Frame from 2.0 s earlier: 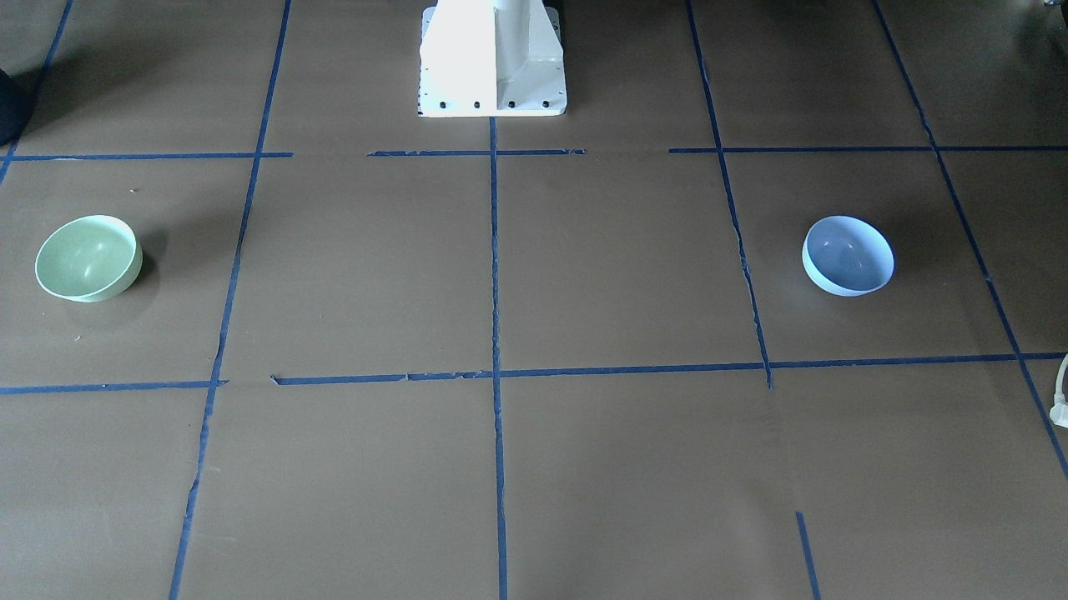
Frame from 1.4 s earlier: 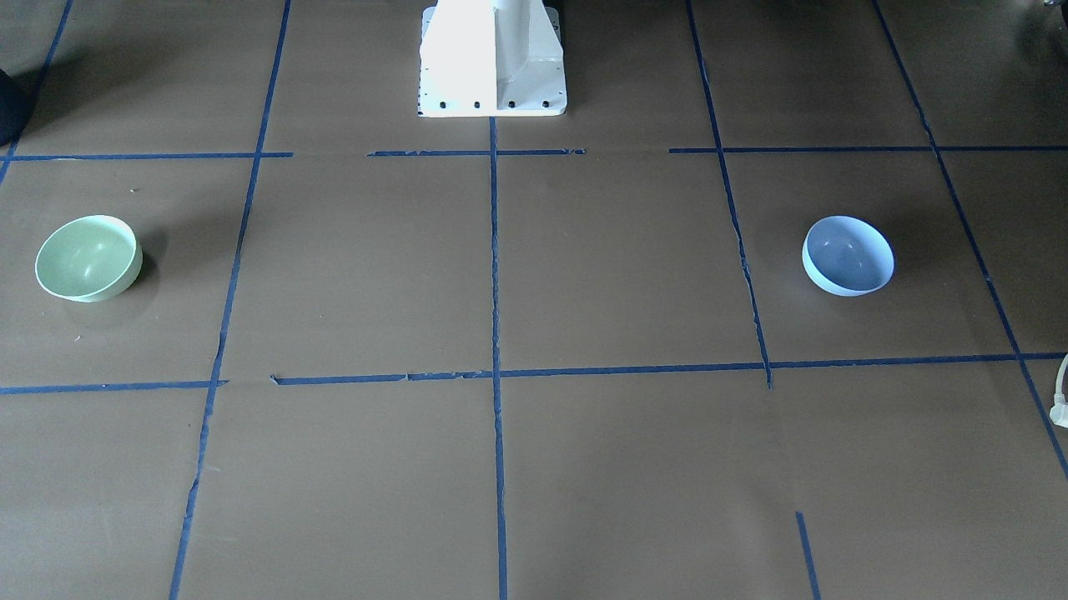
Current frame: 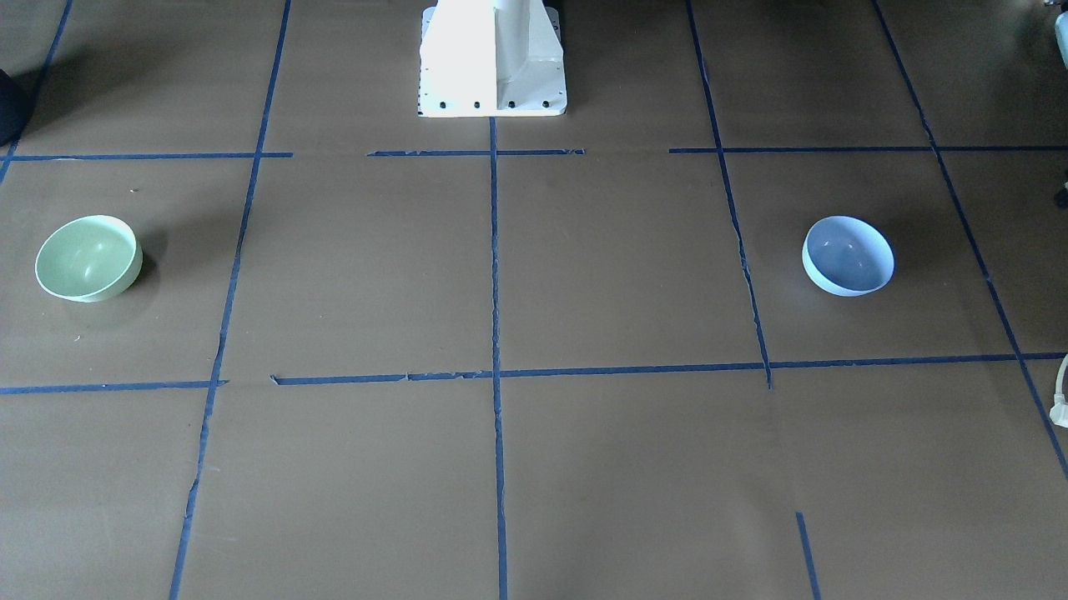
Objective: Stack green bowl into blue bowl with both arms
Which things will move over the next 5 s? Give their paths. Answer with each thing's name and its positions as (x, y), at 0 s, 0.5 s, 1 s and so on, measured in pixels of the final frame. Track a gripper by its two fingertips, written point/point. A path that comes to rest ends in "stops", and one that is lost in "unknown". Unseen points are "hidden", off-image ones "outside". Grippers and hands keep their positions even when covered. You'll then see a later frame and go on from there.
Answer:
blue bowl: (848, 255) (848, 255) (848, 255) (843, 253) (831, 248) (757, 246) (659, 245) (579, 246) (523, 249) (491, 250) (491, 250)
robot's left gripper: outside (974, 224)/(922, 227) (917, 251)/(870, 255) (894, 254)/(851, 257) (867, 253)/(861, 253) (830, 239)/(827, 239) (683, 238)/(680, 238) (551, 234)/(548, 234) (535, 242)/(531, 242) (594, 234)/(550, 242) (685, 216)/(632, 225)

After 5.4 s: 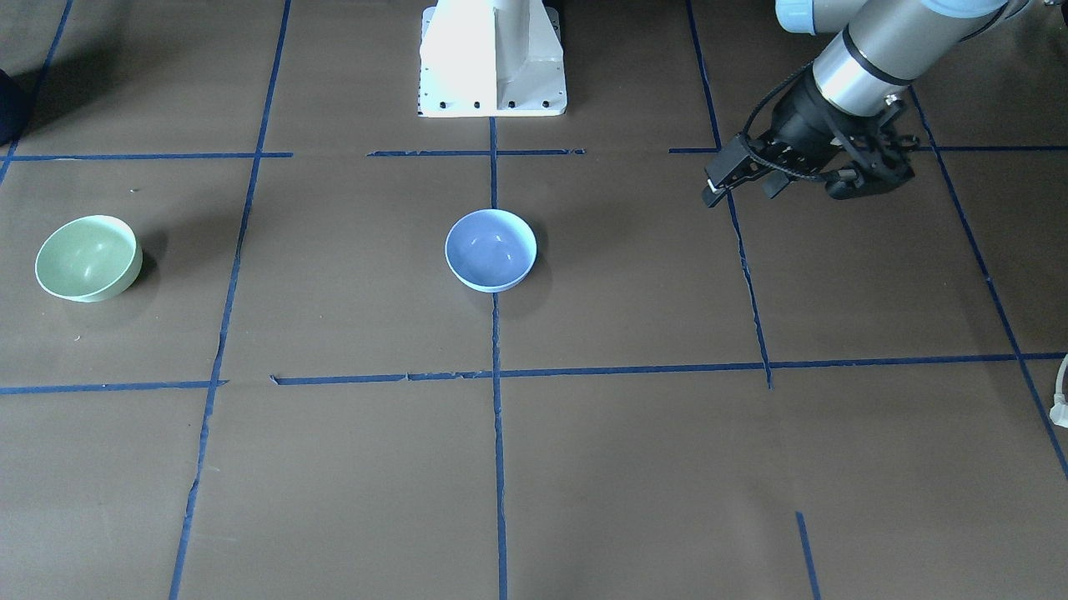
green bowl: (88, 258) (88, 258) (92, 258) (106, 255) (119, 252) (197, 245) (359, 235) (467, 223) (490, 219) (488, 234) (488, 245)
robot's left gripper: (758, 193)/(703, 201) (832, 186)/(775, 190) (840, 182)/(782, 186) (841, 184)/(782, 188) (840, 185)/(782, 190) (849, 186)/(791, 192) (866, 189)/(807, 194) (876, 190)/(817, 197) (889, 198)/(828, 207) stops
robot's right gripper: outside (51, 250)/(4, 255) (82, 257)/(39, 261) (77, 261)/(65, 262) (76, 251)/(74, 251) (153, 274)/(152, 274) (341, 262)/(339, 263) (446, 228)/(443, 228) (455, 219)/(452, 219) (453, 230)/(449, 230) (454, 244)/(404, 243)

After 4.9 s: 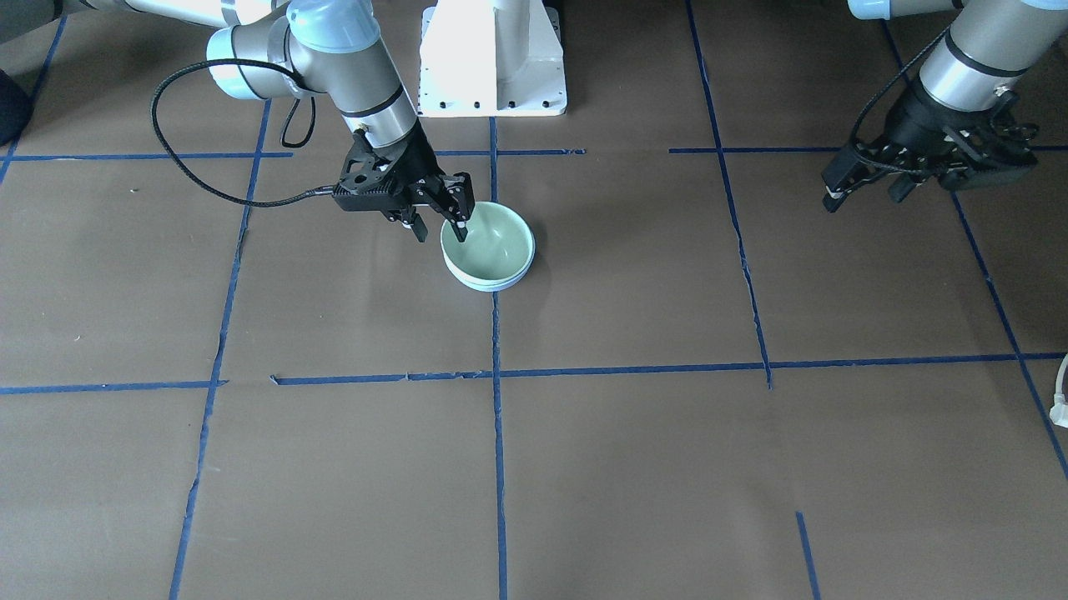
robot's left gripper: (889, 198)/(828, 206) (884, 223)/(822, 231) (923, 223)/(861, 233) (1040, 217)/(975, 222) outside outside stops
robot's right gripper: (461, 239)/(420, 239) (391, 264)/(328, 262) (154, 287)/(78, 302) outside outside outside outside outside outside stops

